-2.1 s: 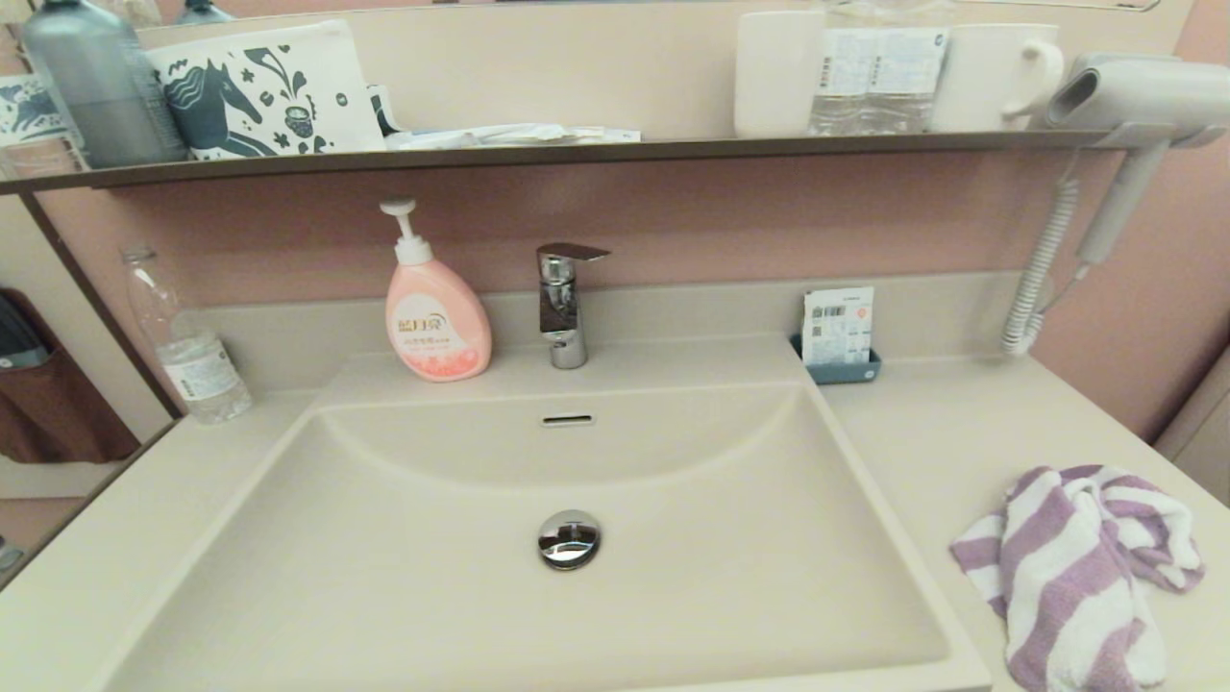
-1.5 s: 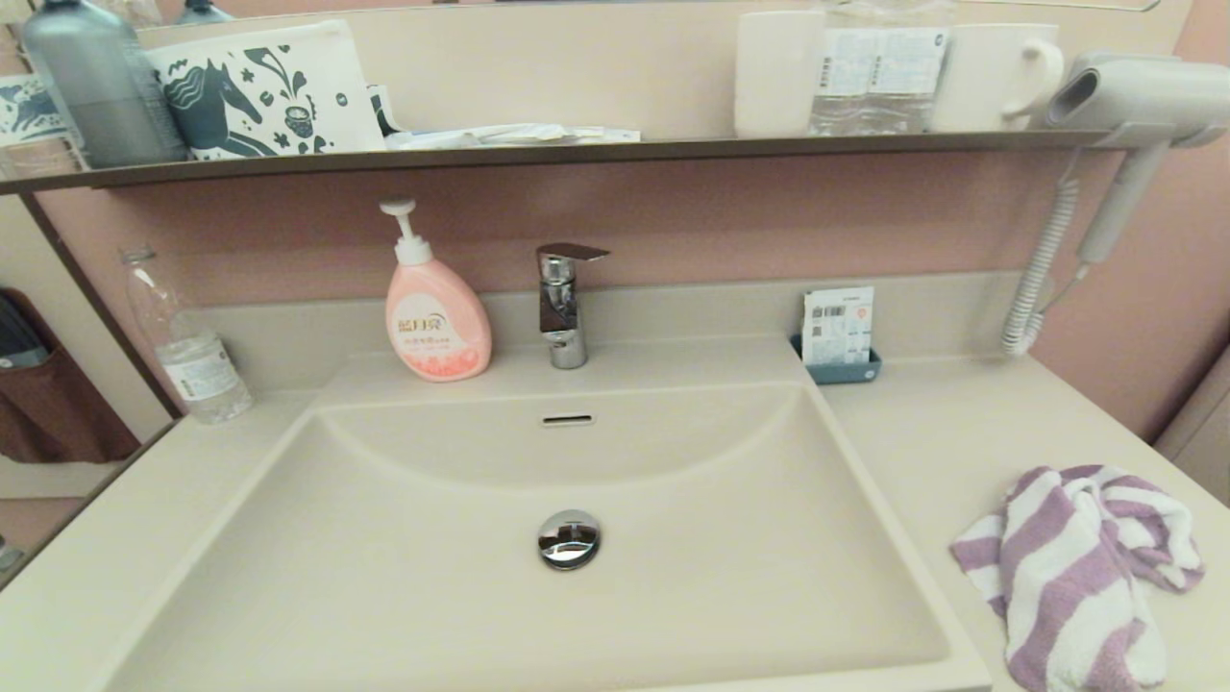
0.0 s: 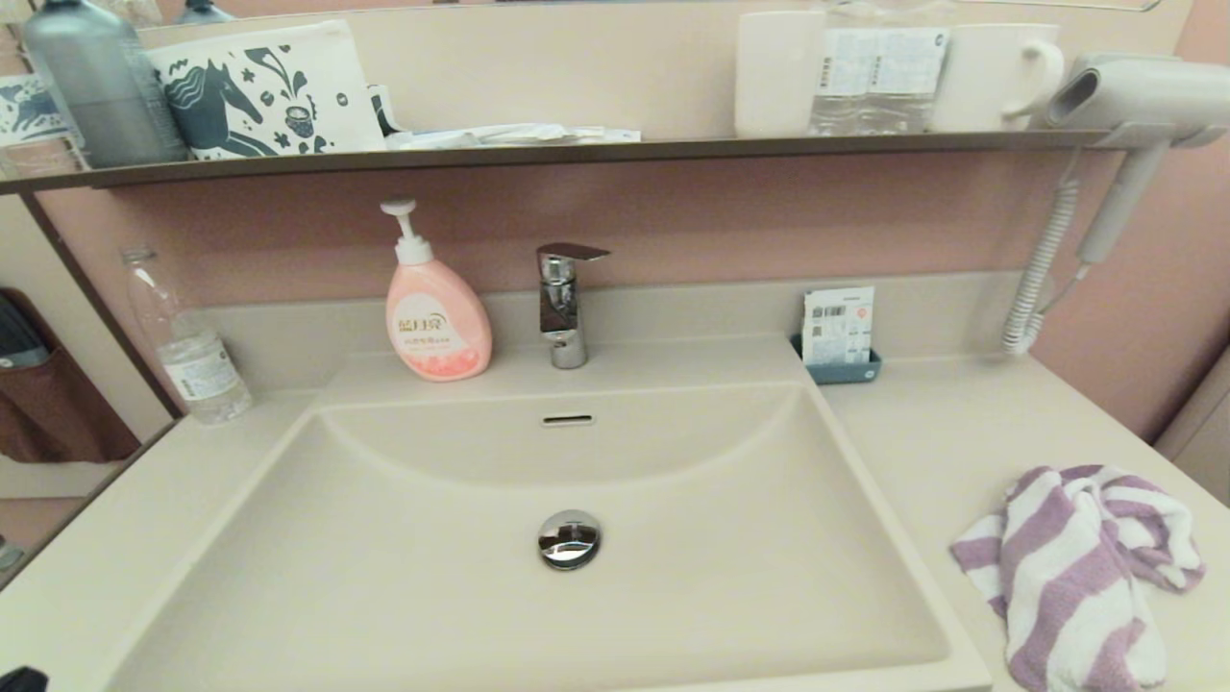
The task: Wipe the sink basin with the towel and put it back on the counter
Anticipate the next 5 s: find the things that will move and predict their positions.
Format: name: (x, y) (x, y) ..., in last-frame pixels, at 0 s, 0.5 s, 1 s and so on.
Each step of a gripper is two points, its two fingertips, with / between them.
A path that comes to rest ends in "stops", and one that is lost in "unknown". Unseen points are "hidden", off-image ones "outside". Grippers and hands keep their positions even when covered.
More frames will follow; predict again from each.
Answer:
robot's left gripper: (33, 681)/(36, 682) (185, 427)/(187, 427) (409, 294)/(411, 295) (544, 300)/(545, 300) (582, 284)/(584, 284) (599, 266)/(600, 266) (587, 239)/(589, 239) (577, 221)/(579, 221) (550, 218)/(552, 218) (561, 236)/(563, 237) (577, 259)/(579, 259)

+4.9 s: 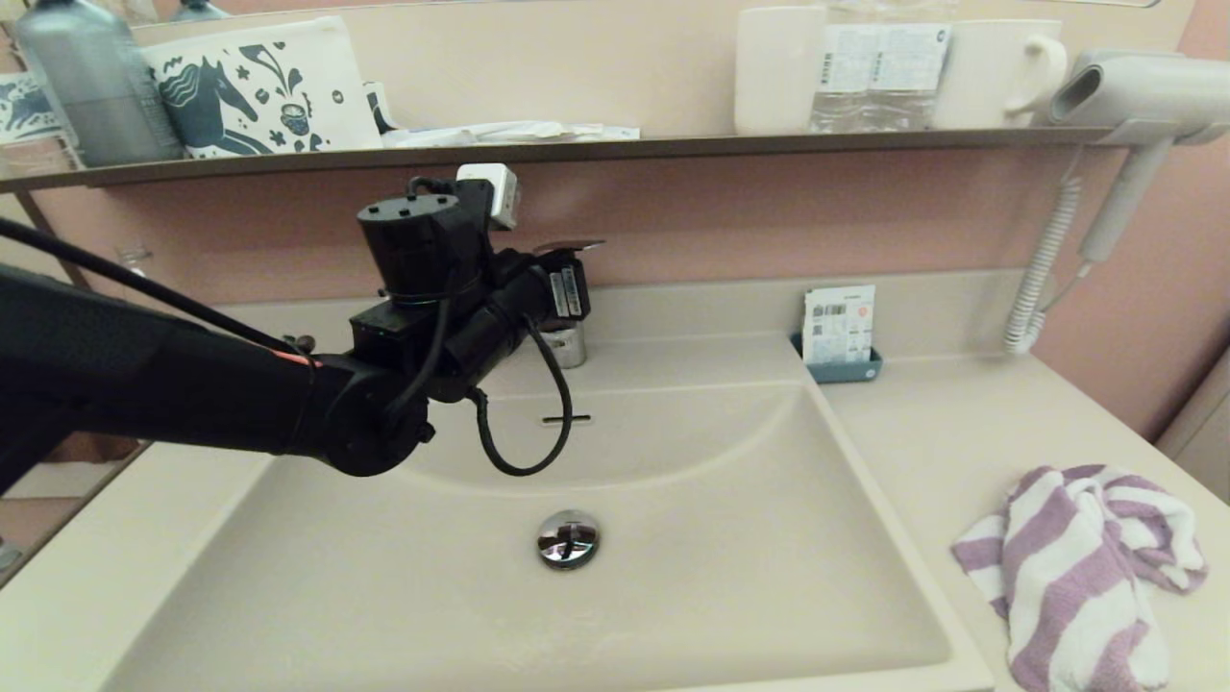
robot's left gripper: (576, 253)/(577, 253) (586, 242)/(587, 242) (578, 236)/(579, 236) (548, 273)/(549, 273) (523, 243)/(525, 243) (530, 196)/(532, 196) (568, 203)/(570, 203) (592, 236)/(593, 237) (577, 230)/(578, 230) (484, 255)/(485, 256) (237, 273)/(240, 273)

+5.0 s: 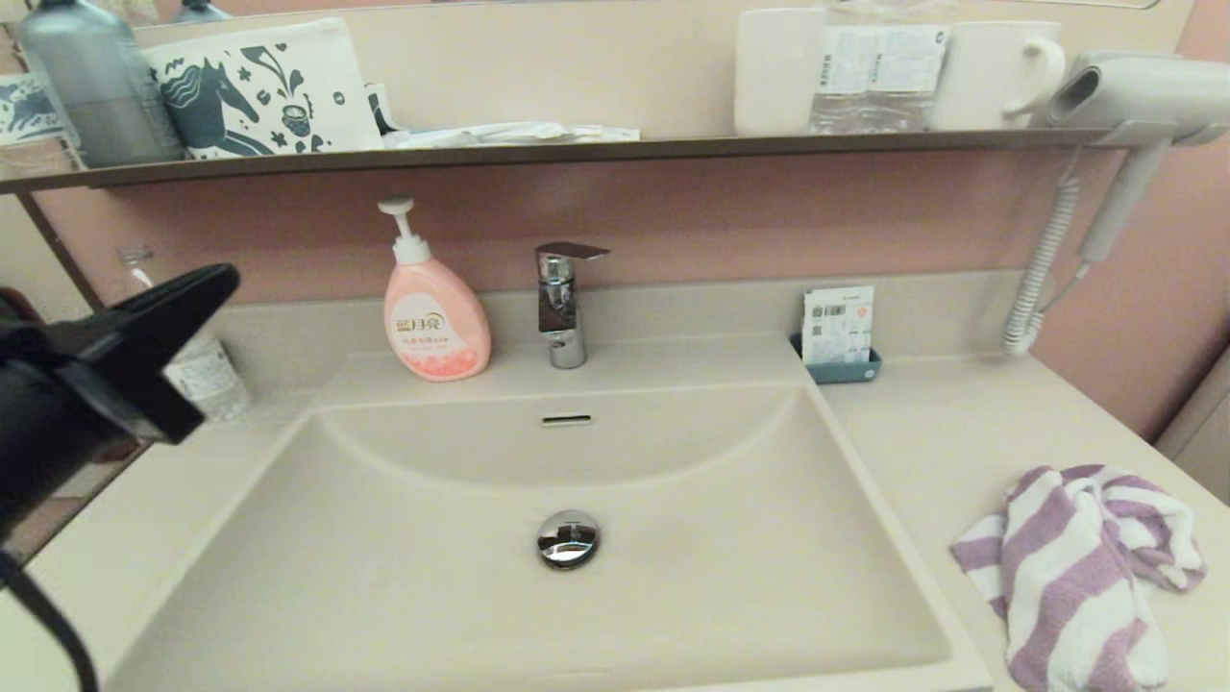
robot's left gripper: (237, 273)/(240, 273) outside outside outside stops
robot's right gripper: outside outside outside outside outside outside outside outside (1219, 468)/outside (1071, 521)/(1177, 484) (1049, 550)/(1165, 500)

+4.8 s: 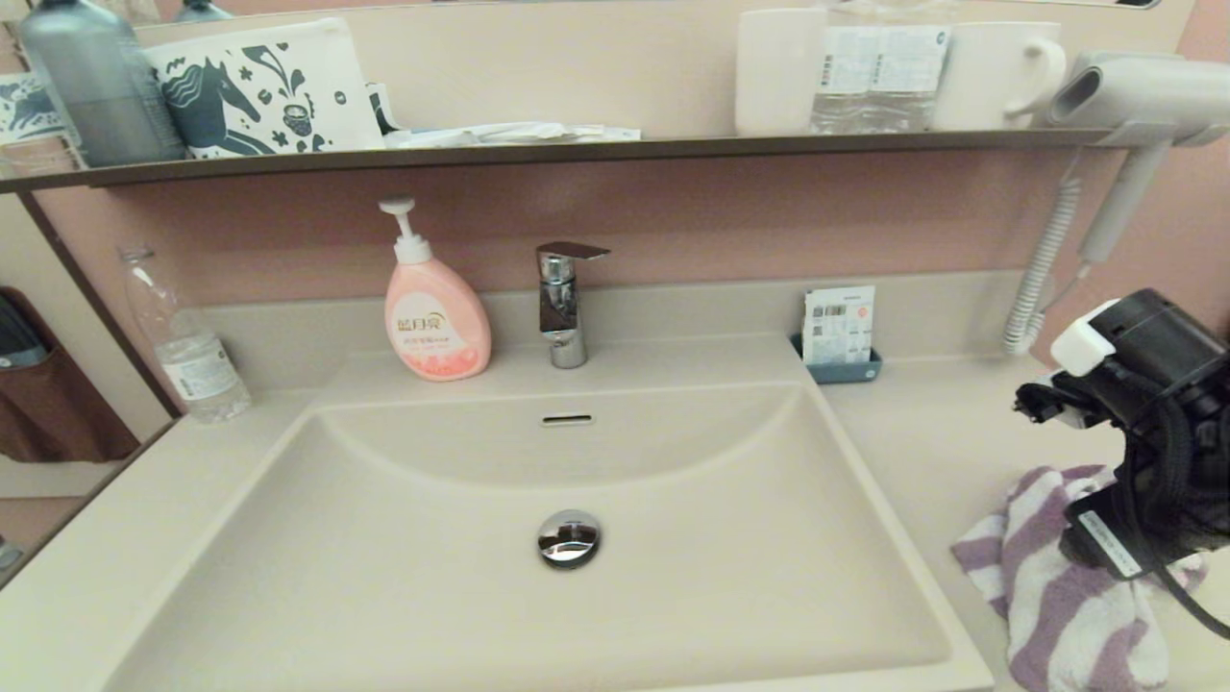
purple and white striped towel: (1080, 567) (1080, 567) (1080, 567) (1080, 567) (1080, 567) (1073, 567) (1068, 542) (1067, 481) (1010, 432) (820, 466) (777, 563)
robot's right gripper: (1049, 542)/(1163, 497) (1056, 552)/(1177, 500) (1046, 515)/(1167, 481) (1050, 537)/(1159, 505) (1050, 533)/(1159, 500) (1018, 528)/(1108, 506) (1050, 538)/(1069, 534) (1100, 443)/(1110, 447) (1028, 332)/(1036, 340) (808, 363)/(823, 368) (738, 513)/(754, 512)

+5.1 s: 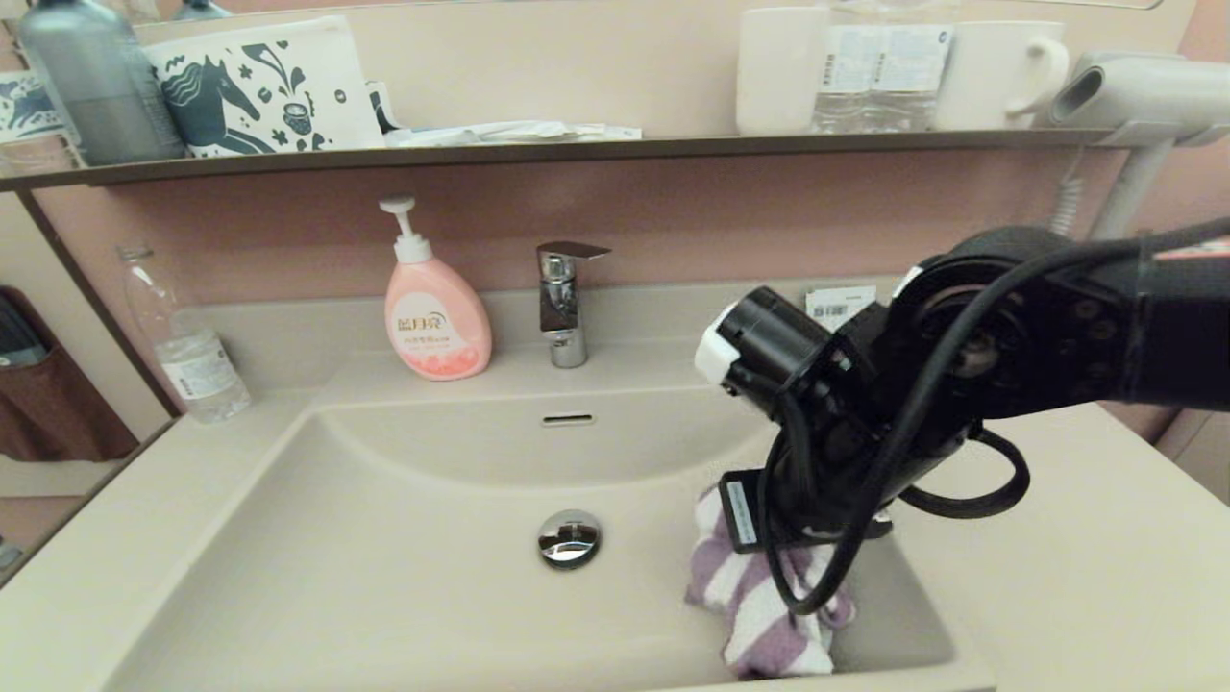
purple and white striped towel: (773, 577) (726, 608) (661, 622) (570, 611) (479, 600) (457, 576) (487, 554) (534, 542) (587, 550) (623, 594) (598, 632)
robot's right gripper: (741, 530)/(757, 529) (744, 607)/(760, 604) (620, 647)/(635, 644) (501, 642)/(517, 639) (432, 580)/(448, 577) (468, 517)/(482, 515) (512, 488)/(524, 486) (588, 484)/(599, 483) (655, 503)/(667, 502) (714, 596)/(726, 591) (651, 689)/(665, 680)

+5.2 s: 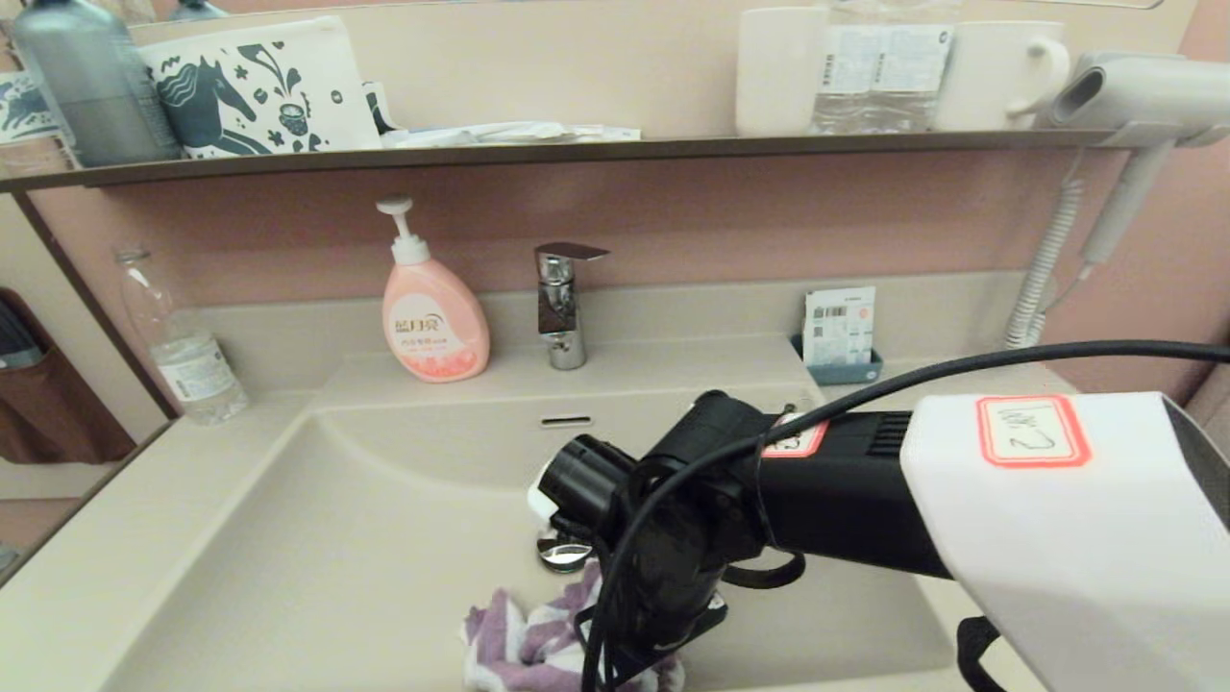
purple and white striped towel: (571, 638) (461, 638) (403, 618) (443, 572) (508, 550) (617, 585) (707, 603) (680, 509) (653, 415) (634, 390) (630, 413)
robot's right gripper: outside/(623, 690) (491, 679)/(507, 670) (437, 589)/(451, 582) (505, 519)/(516, 515) (582, 495)/(593, 492) (692, 535)/(703, 531) (788, 590)/(802, 583) (775, 435)/(790, 435) (659, 299)/(671, 301) (615, 320)/(625, 319) (648, 372)/(658, 370)

